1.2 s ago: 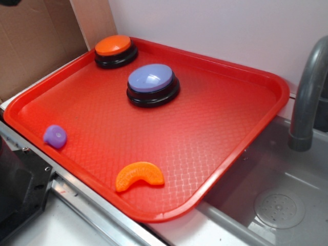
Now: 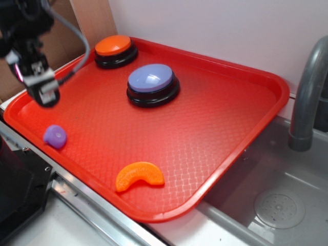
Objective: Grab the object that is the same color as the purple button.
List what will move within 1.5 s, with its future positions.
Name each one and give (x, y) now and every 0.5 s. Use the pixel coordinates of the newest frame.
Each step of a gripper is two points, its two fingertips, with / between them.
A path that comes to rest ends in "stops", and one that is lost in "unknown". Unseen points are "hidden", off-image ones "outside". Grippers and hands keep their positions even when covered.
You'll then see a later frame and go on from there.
robot's right gripper: (34, 84)/(53, 101) (44, 124)/(63, 143) (51, 141)/(70, 155) (52, 143)/(68, 155)

